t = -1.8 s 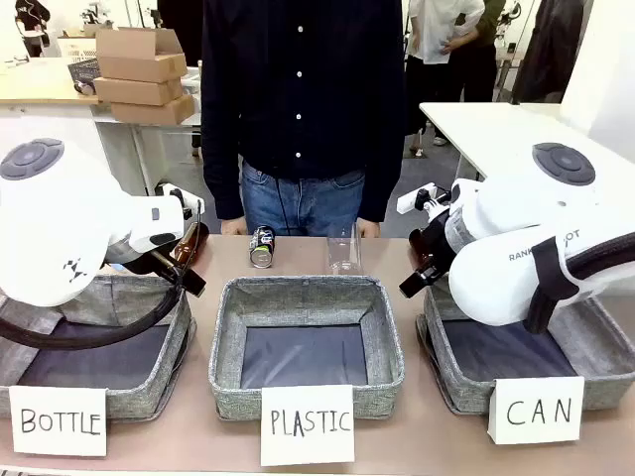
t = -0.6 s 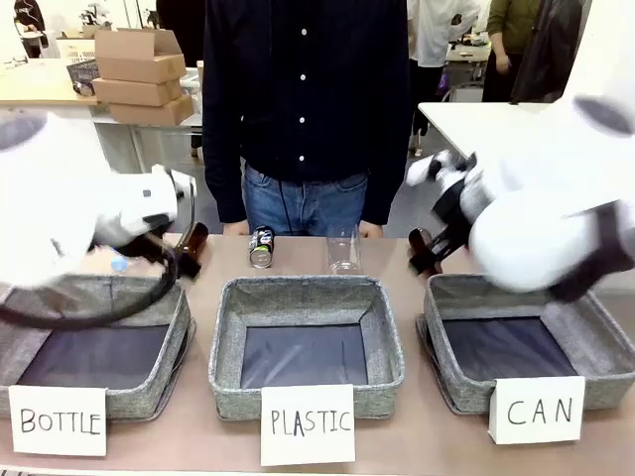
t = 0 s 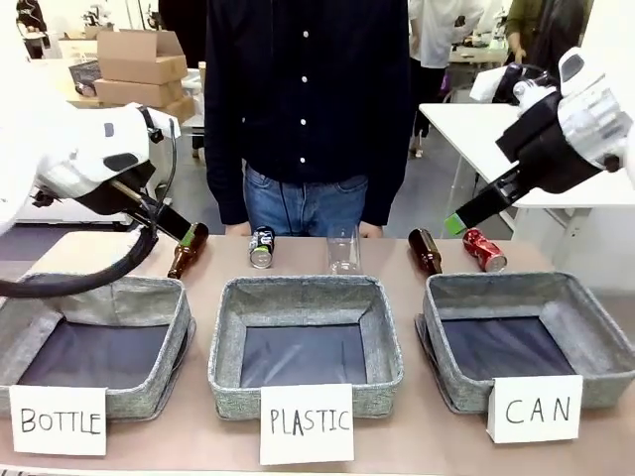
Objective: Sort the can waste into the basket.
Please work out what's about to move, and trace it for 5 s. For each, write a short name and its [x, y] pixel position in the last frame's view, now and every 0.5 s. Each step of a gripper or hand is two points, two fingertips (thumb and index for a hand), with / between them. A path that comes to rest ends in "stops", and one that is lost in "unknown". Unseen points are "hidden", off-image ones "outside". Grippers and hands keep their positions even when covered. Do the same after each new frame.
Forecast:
brown glass bottle: [189, 249] [189, 249] [189, 249] [189, 249] [192, 245] hidden hidden [151, 247] [108, 329] [107, 351] [113, 352]
hand on the left: [249, 240]/[241, 250] [249, 240]/[241, 250] [248, 239]/[240, 249] [218, 222]/[192, 232] [209, 228]/[175, 235] [256, 95]/[235, 97] [288, 0]/[275, 0] [206, 191]/[160, 193] [140, 322]/[84, 327] [199, 215]/[182, 228] [221, 202]/[214, 216]
robot's left gripper: [186, 238]/[147, 217] [163, 211]/[162, 211] [76, 158]/[113, 195] [61, 164]/[104, 197] stops
robot's right gripper: [487, 201]/[451, 225] [489, 234]/[474, 211] [579, 203]/[585, 144] [562, 218]/[564, 161] [568, 223]/[565, 169] [538, 200]/[494, 185] [569, 212]/[518, 205] [532, 218]/[490, 219] [510, 240]/[472, 240] [503, 252]/[468, 252] [494, 250]/[471, 250]

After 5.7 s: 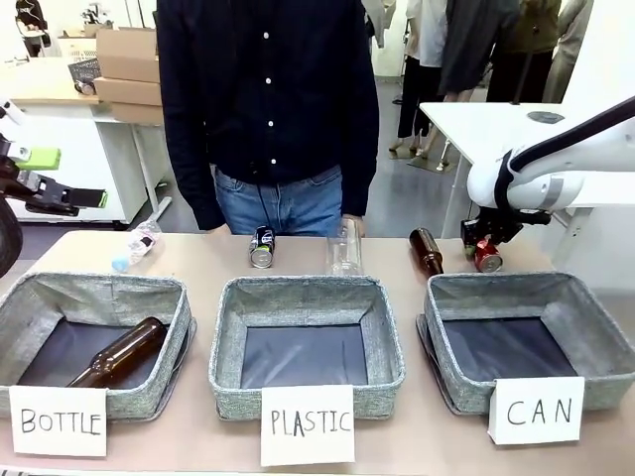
crushed red can: [483, 251] [487, 240] [518, 225] [555, 235] [549, 267] [527, 335] [535, 372] stops
large clear plastic bottle: [344, 253] [344, 253] [344, 253] [333, 172] [309, 8] [296, 59] [279, 291] [293, 323] [305, 348] stops
hand on the left: [230, 237]/[221, 247] [239, 238]/[231, 248] [249, 239]/[241, 249] [248, 239]/[240, 249] [246, 239]/[238, 249] [244, 240]/[236, 250] [239, 238]/[231, 248] [237, 239]/[229, 249] [235, 239]/[227, 249] [227, 238]/[219, 247] [225, 238]/[217, 248]
hand on the right: [344, 235]/[352, 242] [344, 221]/[350, 228] [333, 214]/[350, 224] [321, 167]/[347, 169] [315, 17]/[321, 0] [314, 59]/[322, 60] [295, 256]/[325, 289] [321, 226]/[337, 244] [342, 206]/[347, 212] [342, 227]/[348, 233] [343, 236]/[349, 242]
robot's right gripper: [488, 251]/[472, 251] [488, 249]/[472, 249] [510, 207]/[493, 206] [557, 251]/[548, 259] [552, 249]/[542, 263] [554, 246]/[541, 263] [556, 243]/[540, 261] [552, 198]/[549, 177] [551, 178]/[563, 136] [554, 181]/[563, 142] [554, 181]/[564, 142]

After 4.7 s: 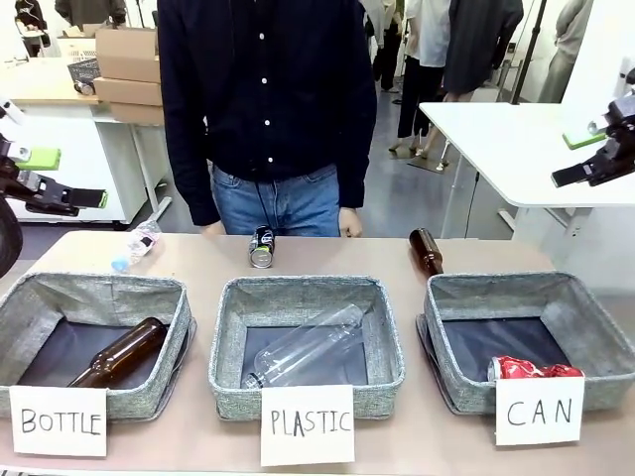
brown glass bottle: [427, 253] [427, 253] [427, 253] [427, 253] [428, 252] [390, 126] [353, 32] [334, 15] [320, 2] stops
black drink can: [262, 247] [262, 247] [262, 247] [262, 247] [262, 247] [262, 247] [263, 247] [265, 247] [265, 245] [261, 238] [241, 212]
hand on the left: [224, 237]/[216, 247] [228, 238]/[220, 248] [240, 238]/[232, 248] [249, 238]/[241, 248] [250, 238]/[242, 248] outside outside outside outside outside [249, 239]/[241, 249]
hand on the right: [342, 235]/[348, 241] [344, 236]/[349, 243] [351, 235]/[357, 242] [396, 233]/[413, 238] [418, 241]/[444, 246] [372, 128]/[400, 120] [338, 39]/[363, 25] [327, 24]/[345, 11] [319, 12]/[332, 0] stops
robot's left gripper: [61, 165]/[103, 198] [64, 167]/[104, 199] [164, 188]/[144, 203] [203, 199]/[171, 208] [231, 196]/[194, 208] [277, 219]/[240, 228] [285, 245]/[251, 254] [274, 252]/[260, 256] [267, 253]/[263, 254] [270, 242]/[256, 246] [255, 216]/[239, 220]

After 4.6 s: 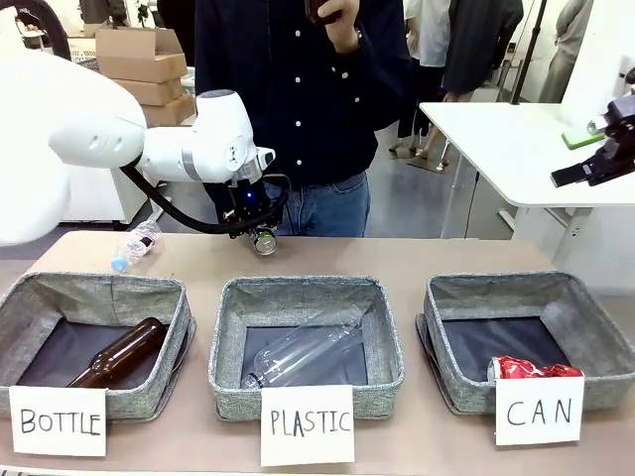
black drink can: [260, 233] [233, 220] [194, 261] [220, 275] [345, 249] [471, 261] [524, 284] [507, 326] [509, 336] [515, 337] [517, 336]
robot's left gripper: [270, 239]/[255, 243] [243, 208]/[227, 212] [186, 288]/[182, 281] [182, 305]/[181, 294] [289, 277]/[291, 260] [483, 280]/[488, 260] [541, 311]/[546, 291] [529, 314]/[538, 283] [523, 311]/[537, 268] [465, 309]/[474, 273] [336, 283]/[333, 256]
robot's right gripper: [554, 180]/[563, 142] [555, 180]/[564, 142] [555, 180]/[564, 142] [555, 180]/[564, 142] [554, 180]/[563, 142] outside outside outside outside outside [535, 184]/[519, 176]

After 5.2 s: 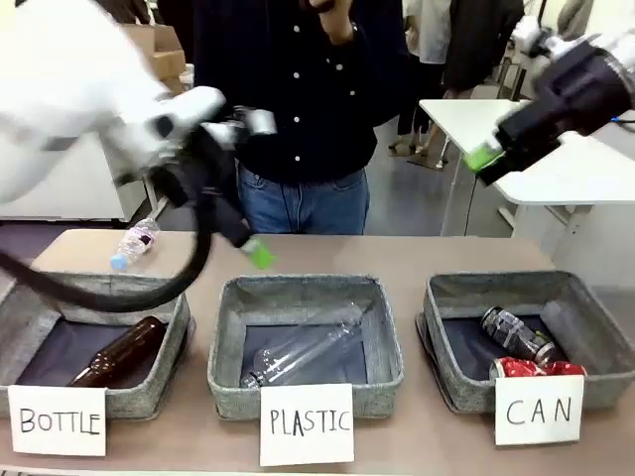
brown glass bottle: [315, 0] [314, 0] [276, 1] [229, 1] [182, 2] [128, 177] [74, 351] stops
hand on the left: outside [281, 162]/[279, 178] [258, 116]/[245, 128] [230, 60]/[204, 64] [201, 3]/[162, 0] [147, 164]/[97, 158] [93, 324]/[33, 315] [192, 262]/[168, 266] [226, 237]/[217, 247] [215, 214]/[205, 222] [162, 245]/[138, 241]
hand on the right: [311, 2]/[324, 0] [310, 7]/[324, 0] [324, 73]/[336, 70] [342, 155]/[352, 157] [360, 236]/[367, 244] [358, 236]/[365, 242] [355, 235]/[362, 240] [343, 236]/[351, 241] [340, 236]/[348, 243] [343, 236]/[351, 244] [357, 236]/[365, 244]
robot's left gripper: [276, 268]/[267, 251] [183, 205]/[185, 216] [216, 231]/[212, 235] stops
robot's right gripper: [485, 184]/[471, 168] [501, 182]/[491, 124] [477, 186]/[465, 132] stops

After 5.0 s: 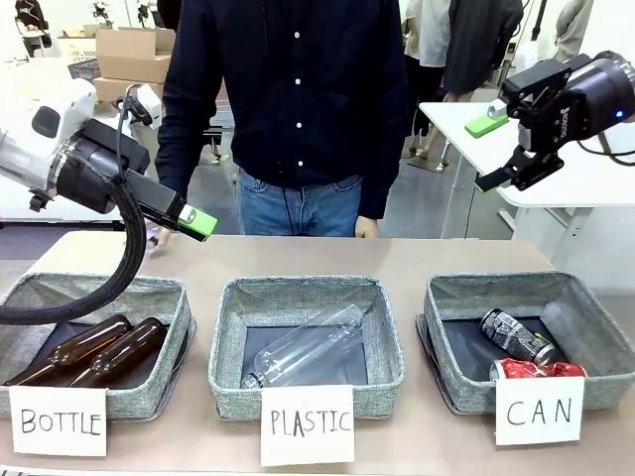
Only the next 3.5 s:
small plastic bottle with blue cap: [142, 244] hidden hidden [284, 181] [251, 348] [253, 351] stops
hand on the left: [162, 245]/[138, 241] [231, 92]/[214, 90] [274, 17]/[275, 18] [277, 157]/[276, 161] [269, 305]/[239, 312] [247, 247]/[235, 255] [234, 237]/[225, 247] [232, 238]/[223, 248]

